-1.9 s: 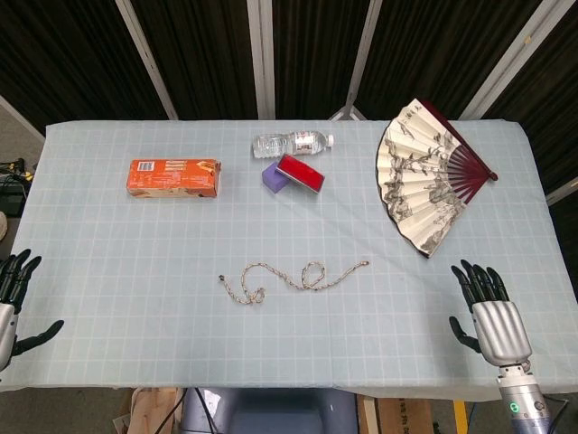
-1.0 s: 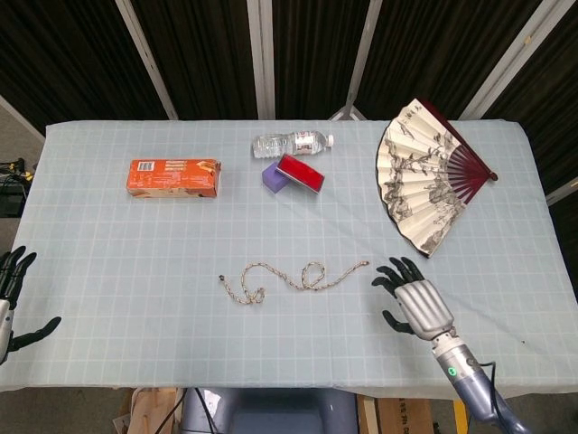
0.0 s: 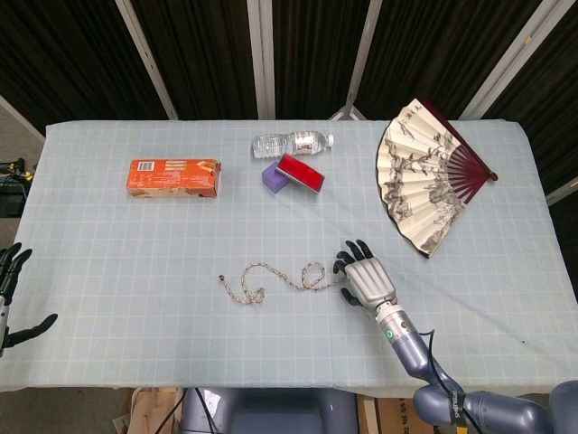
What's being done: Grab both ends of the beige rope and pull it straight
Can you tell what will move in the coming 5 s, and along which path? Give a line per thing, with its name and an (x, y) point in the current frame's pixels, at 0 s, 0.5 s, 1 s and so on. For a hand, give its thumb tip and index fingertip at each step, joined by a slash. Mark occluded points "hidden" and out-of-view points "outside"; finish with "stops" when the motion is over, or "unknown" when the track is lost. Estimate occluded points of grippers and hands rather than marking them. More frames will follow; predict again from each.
left robot hand: (57, 315)/(32, 250) (57, 314)/(31, 248) (57, 313)/(31, 248) (58, 313)/(31, 247) (58, 312)/(31, 247) (58, 312)/(32, 247) (59, 313)/(33, 248) (61, 315)/(37, 250) (84, 308)/(76, 256) (144, 290)/(151, 259) (206, 290)/(214, 275)
right robot hand: (342, 289)/(335, 273) (338, 287)/(334, 276) (334, 287)/(333, 280) (332, 288)/(331, 282) (330, 288)/(329, 283) (328, 290)/(328, 285) (330, 288)/(330, 284) (335, 288)/(335, 285) (344, 292)/(344, 289) (354, 290)/(355, 286) (365, 282)/(366, 278)

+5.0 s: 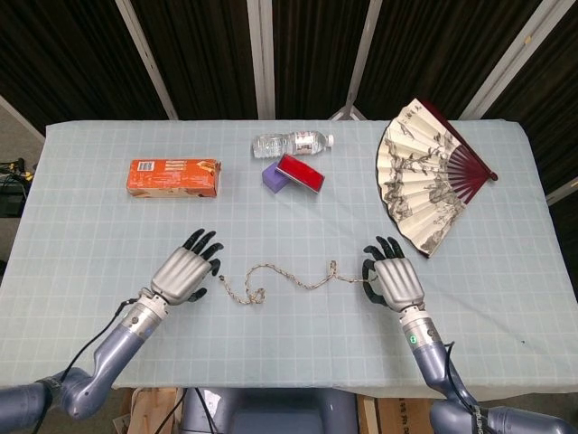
beige rope: (299, 281) (300, 280) (301, 279) (301, 279) (302, 279) (301, 279) (300, 278) (295, 275) (287, 284) (284, 287) (282, 293)
left robot hand: (206, 290)/(214, 275) (226, 300)/(231, 291) (228, 298)/(232, 291) (232, 298)/(235, 293) (234, 297)/(236, 293) (232, 294)/(234, 291) (225, 288)/(227, 285) (190, 272)/(193, 269) (141, 269)/(144, 267) (132, 278)/(135, 274) (131, 285)/(133, 282)
right robot hand: (365, 282)/(366, 278) (369, 280)/(369, 277) (372, 279)/(372, 276) (373, 280)/(373, 276) (374, 280)/(374, 277) (374, 280)/(374, 277) (376, 279)/(377, 276) (397, 276)/(397, 272) (415, 286)/(416, 282) (423, 290)/(423, 287) (423, 298)/(423, 294)

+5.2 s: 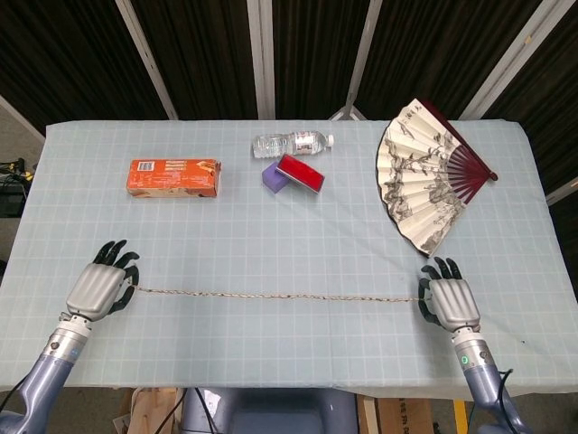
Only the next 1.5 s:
left robot hand: (133, 288)/(135, 285) (133, 292)/(135, 288) (135, 302)/(139, 282) (123, 301)/(129, 248)
right robot hand: (421, 302)/(421, 298) (422, 305)/(422, 300) (423, 304)/(415, 281) (428, 307)/(422, 259)

